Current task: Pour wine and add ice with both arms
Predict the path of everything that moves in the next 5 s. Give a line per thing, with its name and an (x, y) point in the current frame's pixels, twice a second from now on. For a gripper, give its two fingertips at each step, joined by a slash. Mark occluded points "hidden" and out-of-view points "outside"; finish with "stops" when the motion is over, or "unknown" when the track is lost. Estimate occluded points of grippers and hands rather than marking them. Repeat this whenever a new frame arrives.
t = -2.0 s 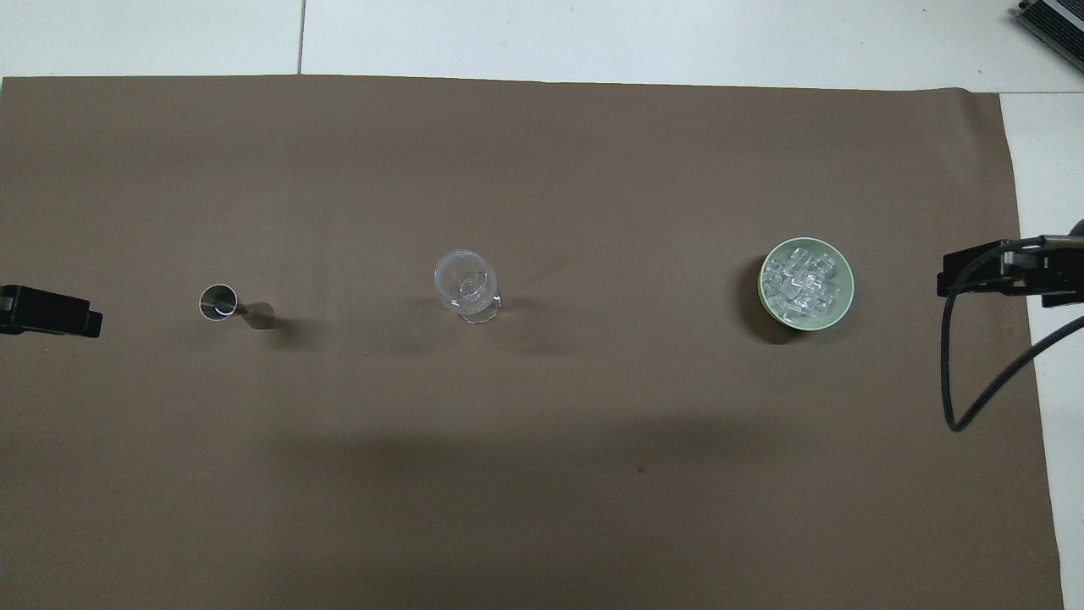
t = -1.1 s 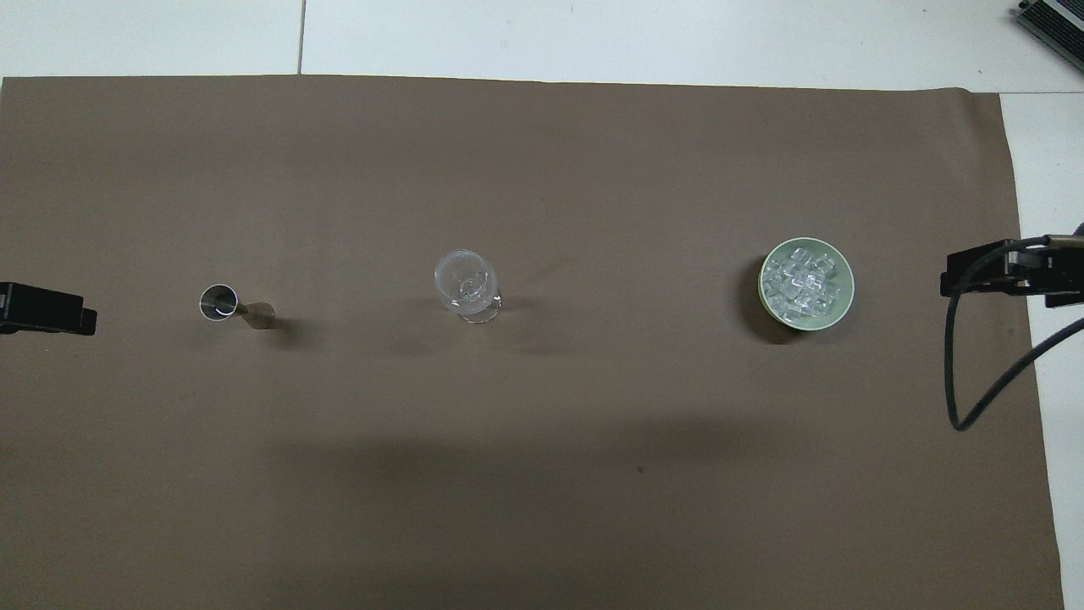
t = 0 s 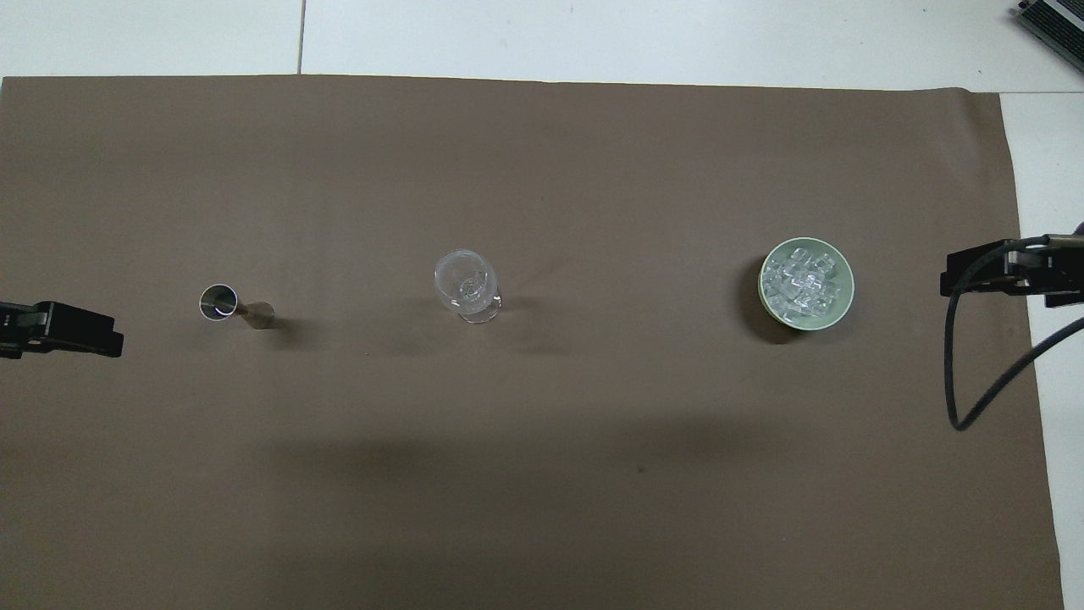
robot's left gripper: (108, 339)/(16, 355) (117, 300)/(54, 356) (115, 276)/(81, 346) (128, 255)/(119, 325) (140, 257)/(142, 321) (187, 266)/(194, 325) (217, 267)/(224, 327) (236, 267)/(245, 326) (239, 270)/(248, 326) (244, 277)/(251, 321) (248, 287)/(251, 310)

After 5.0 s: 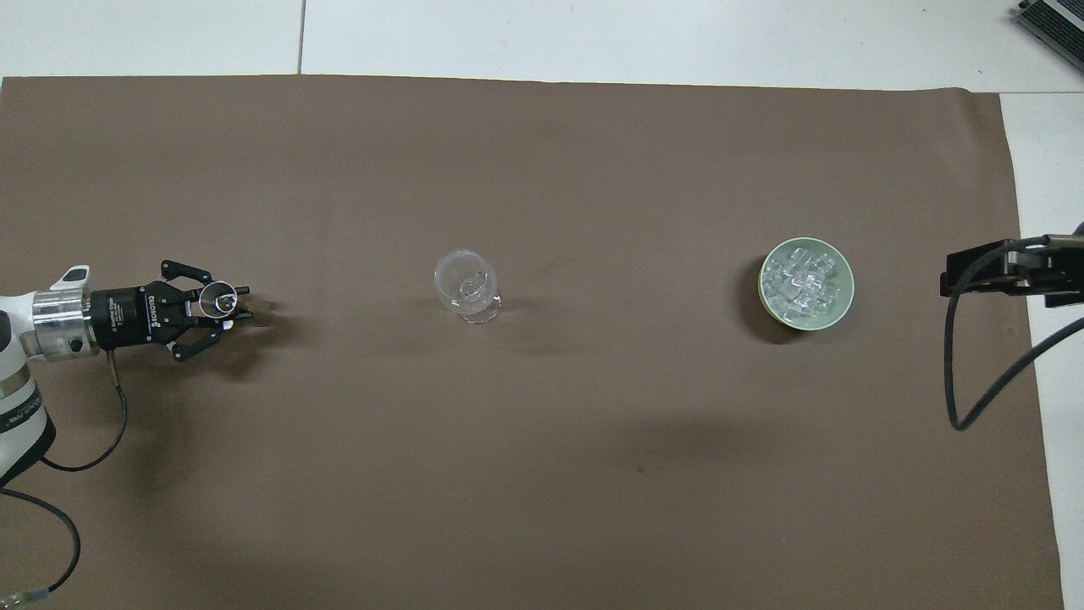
metal jigger: (235, 305) (235, 303) (233, 303) (230, 299) (218, 279) (230, 265) (295, 246) (337, 242) (382, 244) (410, 258) (421, 274)
robot's left gripper: (248, 287)/(251, 310) (248, 292)/(250, 306) (242, 293)/(245, 308) (231, 277)/(233, 293) (233, 263)/(236, 279) (250, 253)/(252, 271) (314, 239)/(317, 256) (373, 236)/(377, 253) (408, 238)/(412, 256) (411, 252)/(413, 270) (422, 265)/(423, 282)

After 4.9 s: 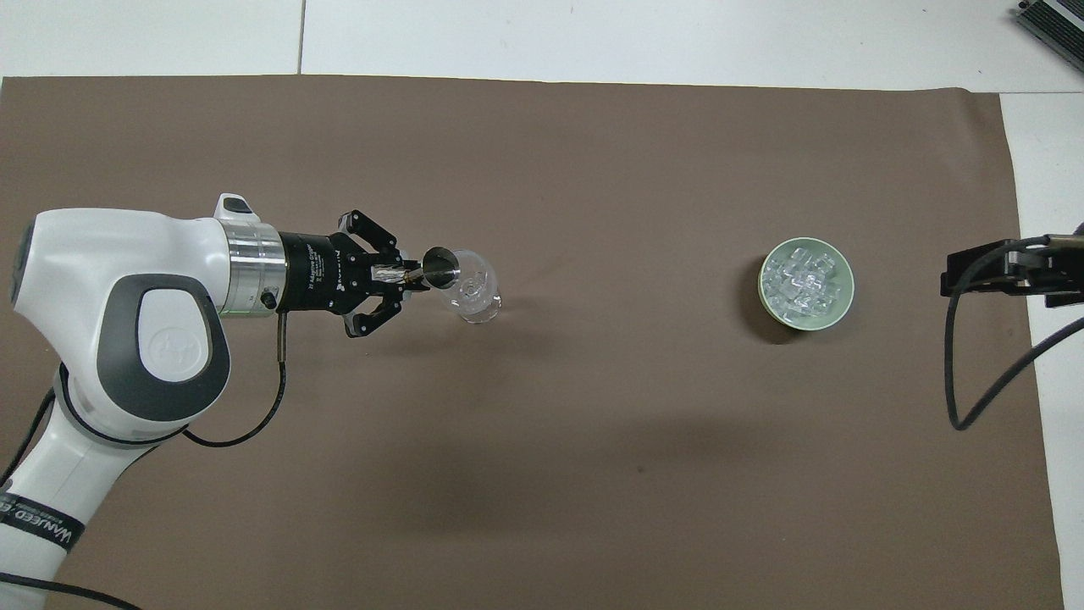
robot's left gripper: (423, 262)/(424, 280) (423, 269)/(423, 287) (421, 273)/(421, 290) (412, 266)/(412, 283) (412, 263)/(411, 281) (411, 263)/(410, 280) (412, 263)/(412, 281) (409, 262)/(408, 279) (412, 262)/(410, 279) (408, 257)/(407, 275) (408, 250)/(406, 268)

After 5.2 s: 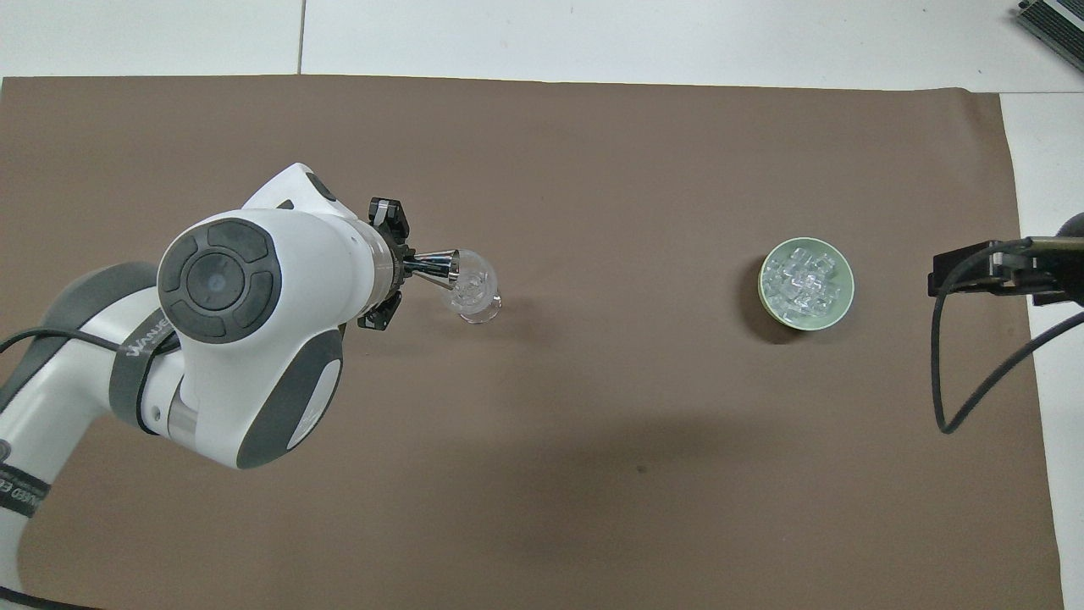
metal jigger: (417, 266) (418, 266) (423, 266) (425, 266) (425, 266) (425, 266) (424, 261) (411, 247) (333, 233) (274, 244) (246, 269)
robot's left gripper: (406, 249)/(404, 266) (413, 247)/(411, 265) (413, 247)/(410, 264) (414, 247)/(411, 265) (414, 247)/(411, 264) (414, 247)/(411, 264) (419, 244)/(418, 262) (407, 235)/(409, 253) (326, 226)/(328, 244) (279, 238)/(283, 253) (255, 267)/(260, 280)
robot's right gripper: (1034, 293)/(935, 285) (1025, 294)/(928, 285) (1025, 294)/(928, 285) (1022, 295)/(925, 287) (1027, 292)/(930, 283) (1028, 284)/(931, 275) (1028, 283)/(932, 274) (1030, 283)/(934, 274) (1031, 284)/(935, 274) (1031, 263)/(935, 253) (1000, 275)/(909, 266)

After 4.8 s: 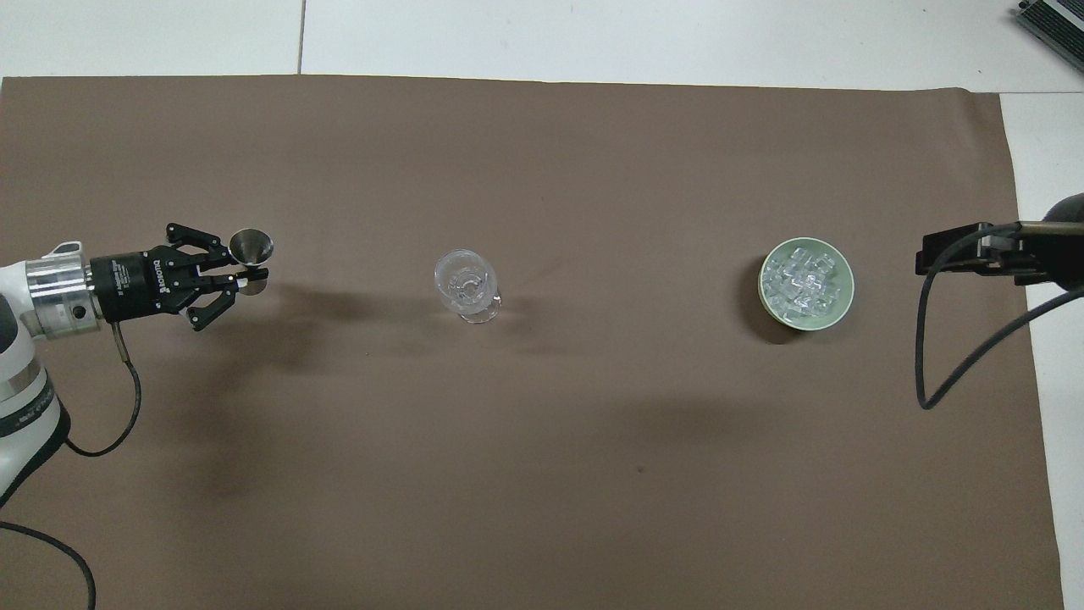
metal jigger: (252, 259) (237, 285) (237, 285) (239, 284) (249, 285) (259, 289) (246, 294) stops
robot's left gripper: (262, 250)/(266, 265) (249, 276)/(255, 288) (249, 280)/(255, 293) (247, 271)/(254, 283) (260, 271)/(268, 283) (266, 277)/(274, 288) (258, 271)/(276, 297) (242, 265)/(274, 311) (199, 276)/(229, 329) (135, 258)/(155, 322) (104, 240)/(93, 308)
robot's right gripper: (1021, 269)/(927, 260) (942, 273)/(863, 265) (876, 273)/(809, 266) (845, 279)/(785, 273) (831, 282)/(781, 277) (823, 282)/(778, 278) (809, 278)/(791, 277) (811, 273)/(794, 272) (834, 262)/(815, 261) (854, 241)/(833, 240) (792, 229)/(770, 226)

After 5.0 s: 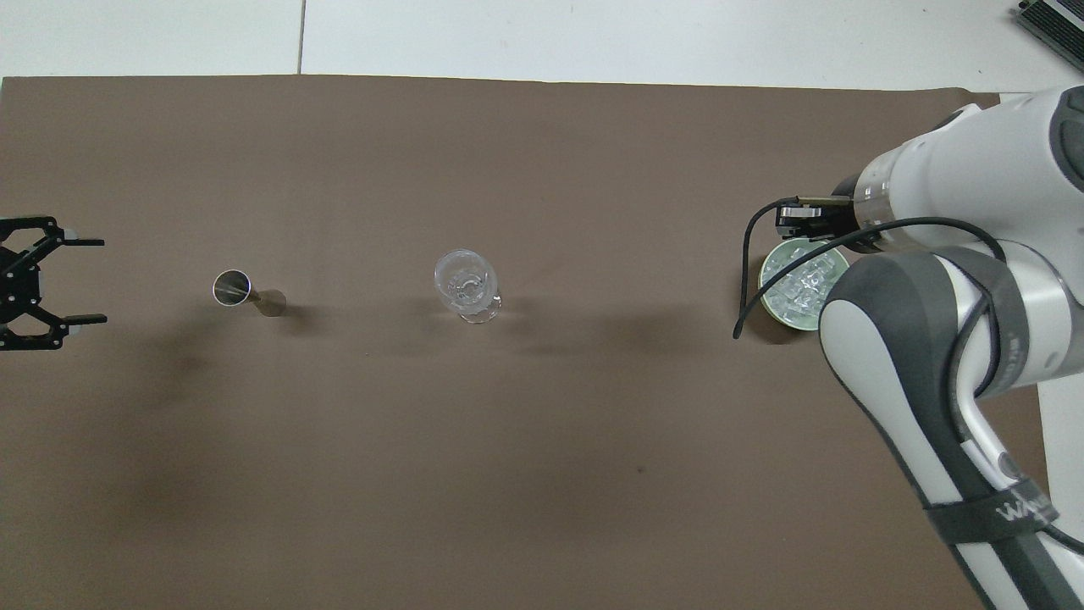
robot's left gripper: (105, 240)/(92, 307) (120, 263)/(58, 296) (163, 268)/(84, 280) (152, 274)/(63, 281) (127, 281)/(33, 288) (115, 294)/(18, 302) (110, 316)/(11, 325) (103, 316)/(5, 326) stops
robot's right gripper: (789, 228)/(767, 226) (660, 237)/(639, 231) (559, 268)/(537, 260) (499, 279)/(476, 271) (465, 287)/(443, 279) (462, 268)/(441, 259) (464, 263)/(444, 254) (470, 266)/(440, 253) (477, 267)/(438, 251) (506, 262)/(452, 241) (637, 261)/(554, 237)

